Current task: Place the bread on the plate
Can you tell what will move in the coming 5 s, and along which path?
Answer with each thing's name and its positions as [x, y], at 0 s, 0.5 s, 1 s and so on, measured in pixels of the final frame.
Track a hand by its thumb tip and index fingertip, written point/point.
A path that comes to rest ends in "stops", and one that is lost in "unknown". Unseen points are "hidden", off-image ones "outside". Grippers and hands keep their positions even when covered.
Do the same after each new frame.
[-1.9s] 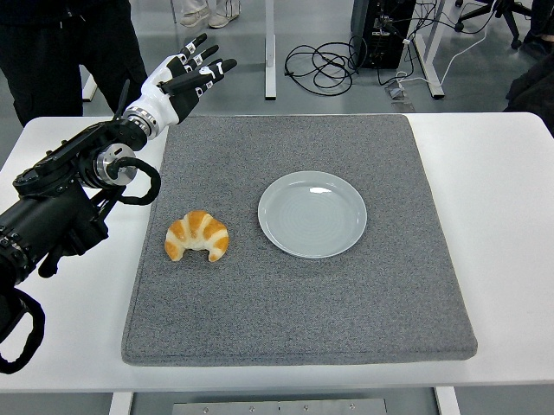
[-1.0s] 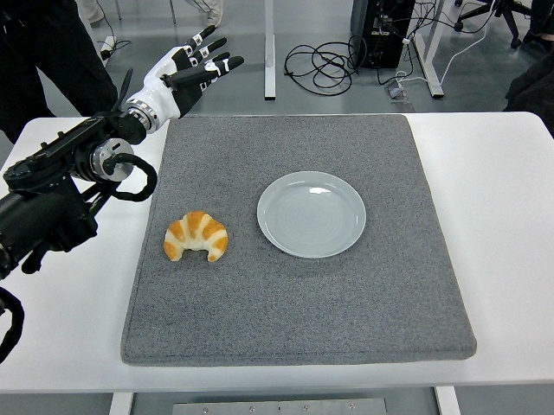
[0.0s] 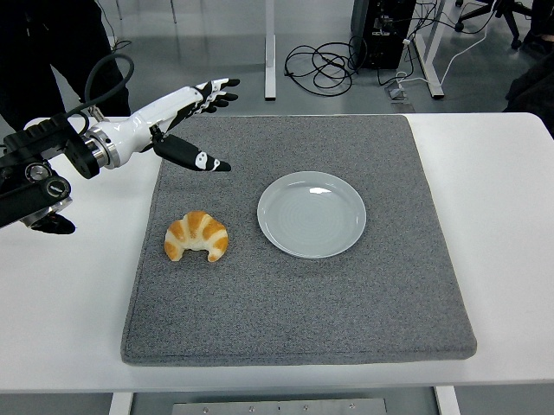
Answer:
croissant bread: [197, 235] [197, 235] [197, 235] [197, 235] [197, 235] [198, 234] [199, 234] [194, 200] [189, 100] [190, 89] [223, 97]
white and black robot hand: [230, 168]/[239, 81] [181, 208]/[216, 126] [171, 246]/[216, 175] [187, 255]/[228, 187] [198, 260]/[236, 192] [203, 257]/[237, 197] [209, 251]/[229, 224] [203, 217]/[224, 191] [200, 121]/[226, 90] [201, 111]/[227, 81] [234, 117]/[261, 89]

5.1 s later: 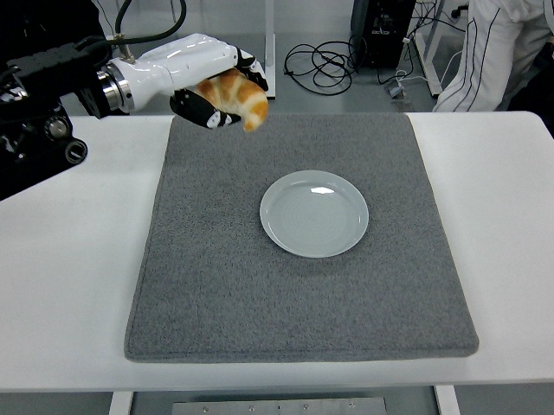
croissant bread: [230, 99] [332, 131] [369, 150] [335, 181] [298, 207] [296, 211] [297, 208] stops
white and black robot hand: [241, 118]/[267, 90] [335, 147]/[366, 124] [370, 164]/[403, 144] [337, 194]/[366, 176] [301, 219]/[325, 201] [300, 224]/[326, 201] [303, 223]/[341, 180] [304, 205]/[366, 152] [297, 112]/[372, 31] [274, 86]/[321, 2] [237, 70]/[228, 0]

